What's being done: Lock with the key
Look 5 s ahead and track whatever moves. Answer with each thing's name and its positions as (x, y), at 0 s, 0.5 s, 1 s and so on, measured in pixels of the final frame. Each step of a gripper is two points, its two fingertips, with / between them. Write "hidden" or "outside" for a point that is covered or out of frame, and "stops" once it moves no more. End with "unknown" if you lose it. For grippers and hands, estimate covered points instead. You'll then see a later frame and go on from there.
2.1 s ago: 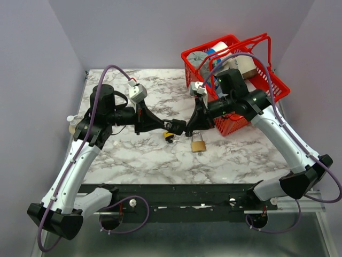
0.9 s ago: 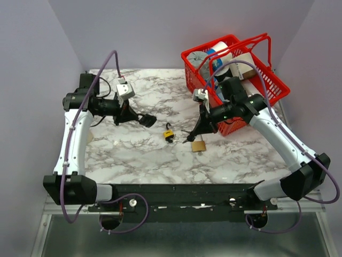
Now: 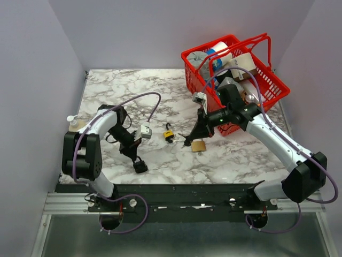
black padlock: (139, 165) (141, 154) (141, 150) stops
black-headed keys: (185, 141) (184, 142) (178, 141) (165, 147) (157, 153) (153, 151) stops
small silver keys: (174, 141) (174, 141) (174, 141) hidden hidden hidden (174, 141) (174, 141) (174, 141) (174, 143) (181, 139)
robot's left gripper: (137, 160)/(137, 160) (139, 145)/(139, 146) (134, 129)/(136, 138) (125, 118)/(133, 130) (127, 122)/(137, 131) (126, 125)/(136, 133) (125, 117)/(136, 124) (122, 112)/(135, 118) (122, 113)/(135, 118) (122, 114)/(135, 119) (122, 113)/(135, 116)
robot's right gripper: (189, 137)/(189, 137) (186, 138)/(186, 138) (178, 136)/(178, 136) (159, 140)/(159, 140) (154, 149)/(154, 149) (149, 145)/(155, 144) (156, 127)/(168, 122) (164, 137)/(179, 132) (162, 136)/(176, 132) (166, 136)/(174, 133) (170, 135)/(177, 128)

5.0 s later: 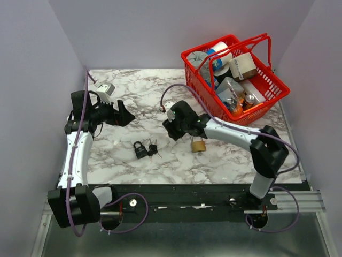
yellow padlock: hidden (181, 115) (178, 118) (174, 120) (176, 120) (179, 124) (180, 124) (181, 123) (180, 123) (179, 124) (180, 128)
small silver keys: (181, 139) hidden hidden hidden hidden hidden hidden hidden hidden (192, 126) (193, 130)
robot's left gripper: (122, 113)/(135, 116) (127, 106)/(136, 108) (152, 124)/(155, 122) (168, 124)/(169, 123) (170, 122)/(170, 122) (171, 124)/(171, 124) (173, 124)/(173, 124) (175, 123)/(175, 123) (174, 123)/(174, 123) (169, 126)/(169, 126) (171, 129)/(171, 129)
robot's right gripper: (170, 135)/(177, 128) (181, 123)/(183, 112) (179, 121)/(181, 112) (175, 121)/(177, 114) (178, 122)/(180, 113) (179, 127)/(181, 116) (180, 128)/(182, 116) (180, 127)/(182, 115) (179, 132)/(183, 111) (189, 140)/(191, 116) (185, 145)/(183, 122)

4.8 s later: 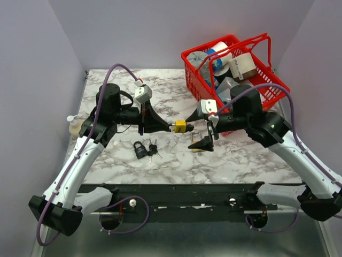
yellow padlock: (180, 127) (182, 130) (184, 133) (186, 136) (187, 136) (184, 133) (181, 129) (179, 122) (177, 116) (175, 113) (174, 115)
small silver keys: (192, 128) (194, 132) hidden hidden hidden hidden hidden hidden hidden (184, 126) (183, 126)
robot's left gripper: (170, 127)/(170, 127) (171, 130)/(171, 130) (173, 132)/(173, 132) (179, 136)/(179, 136) (183, 136)/(183, 136) (181, 135)/(181, 135) (174, 127)/(174, 127) (164, 109)/(168, 117) (169, 107)/(171, 112) (171, 106)/(172, 107) (169, 107)/(169, 107)
robot's right gripper: (188, 146)/(185, 122) (185, 143)/(183, 126) (183, 138)/(182, 130) (187, 142)/(186, 135) (187, 143)/(186, 136) (186, 142)/(185, 135) (181, 136)/(180, 128) (182, 126)/(182, 120) (177, 122)/(177, 117) (174, 119)/(174, 115) (176, 125)/(177, 114)

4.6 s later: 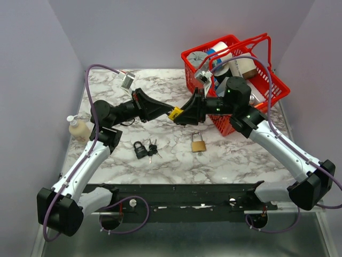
yellow padlock: (174, 113) (174, 115) (173, 117) (172, 117) (168, 111) (163, 105) (166, 110) (169, 114) stops
small silver keys: (184, 125) (183, 126) (182, 128) (181, 129) (177, 120) (173, 112) (175, 119) (179, 125) stops
robot's left gripper: (171, 106)/(171, 106) (169, 108)/(169, 108) (170, 110)/(170, 110) (170, 110)/(170, 110) (168, 109)/(168, 109) (158, 96)/(158, 96) (159, 99)/(159, 99) (166, 106)/(166, 106) (167, 105)/(167, 105) (167, 103)/(167, 103) (164, 103)/(164, 103)
robot's right gripper: (174, 119)/(174, 115) (178, 125)/(180, 115) (182, 126)/(183, 120) (180, 125)/(180, 123) (180, 124)/(180, 124) (183, 133)/(183, 133) (183, 125)/(183, 115) (177, 122)/(177, 115) (175, 123)/(175, 120) (176, 119)/(176, 119) (176, 120)/(176, 120)

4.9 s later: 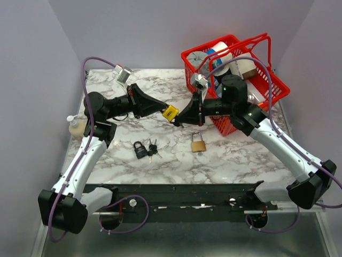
yellow padlock: (169, 112) (164, 113) (159, 114) (155, 116) (155, 120) (155, 123) (156, 124) (160, 124) (164, 124) (167, 125) (168, 127)
small silver keys: (181, 124) (180, 131) (179, 138) (177, 145) (179, 147) (180, 149) stops
robot's left gripper: (165, 103)/(165, 103) (158, 94)/(158, 94) (155, 94)/(155, 94) (151, 109)/(151, 109) (151, 114)/(151, 114) (151, 116)/(151, 116) (153, 111)/(153, 111) (158, 110)/(158, 110) (161, 114)/(161, 114) (164, 117)/(164, 117) (166, 120)/(166, 120)
robot's right gripper: (176, 119)/(176, 119) (181, 137)/(181, 137) (182, 132)/(182, 132) (176, 143)/(176, 143) (176, 146)/(176, 146) (173, 146)/(180, 145) (177, 137)/(181, 129) (174, 132)/(174, 132) (170, 139)/(170, 139) stops

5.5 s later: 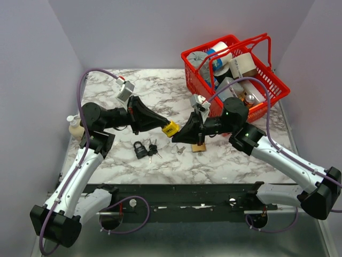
robot's left gripper: (168, 120)/(168, 120) (171, 127)/(171, 127) (165, 115)/(165, 115) (168, 115)/(168, 115) (169, 116)/(169, 116) (169, 118)/(169, 118) (167, 115)/(167, 115) (168, 115)/(168, 115) (168, 115)/(168, 115) (169, 116)/(169, 116) (172, 120)/(172, 120)
robot's right gripper: (172, 140)/(172, 140) (170, 129)/(170, 129) (183, 148)/(183, 126) (180, 138)/(180, 134) (175, 136)/(175, 134) (174, 136)/(174, 135) (174, 139)/(174, 136) (174, 138)/(174, 135) (173, 132)/(173, 132) (172, 131)/(172, 131) (173, 135)/(173, 135)

